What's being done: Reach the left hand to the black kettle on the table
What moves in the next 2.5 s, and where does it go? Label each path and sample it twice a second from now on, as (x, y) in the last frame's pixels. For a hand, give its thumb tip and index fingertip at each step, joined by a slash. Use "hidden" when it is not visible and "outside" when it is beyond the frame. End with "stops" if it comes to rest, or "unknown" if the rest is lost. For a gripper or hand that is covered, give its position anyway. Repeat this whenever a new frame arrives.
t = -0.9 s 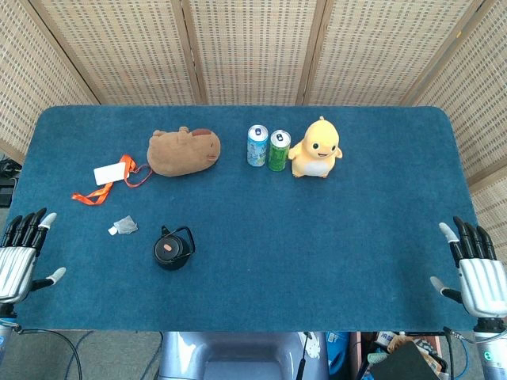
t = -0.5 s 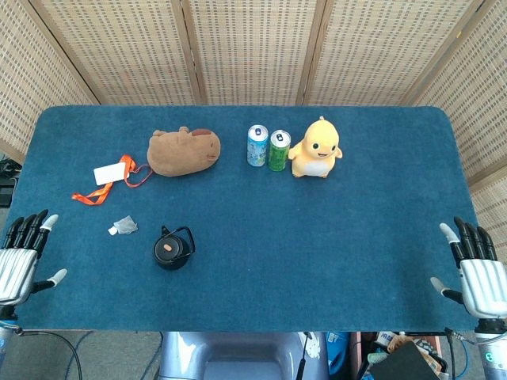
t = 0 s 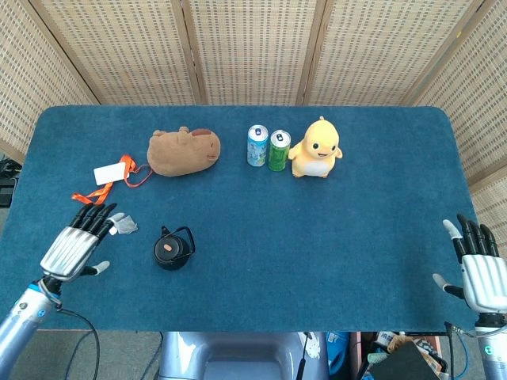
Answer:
black kettle lid: (167, 249) (167, 249) (167, 249) (167, 249) (164, 246) (143, 245)
left robot hand: (108, 264)/(123, 215) (141, 251)/(151, 237) (153, 252)/(162, 240) (161, 253)/(168, 244) (162, 249)/(166, 242) (141, 247)/(145, 240)

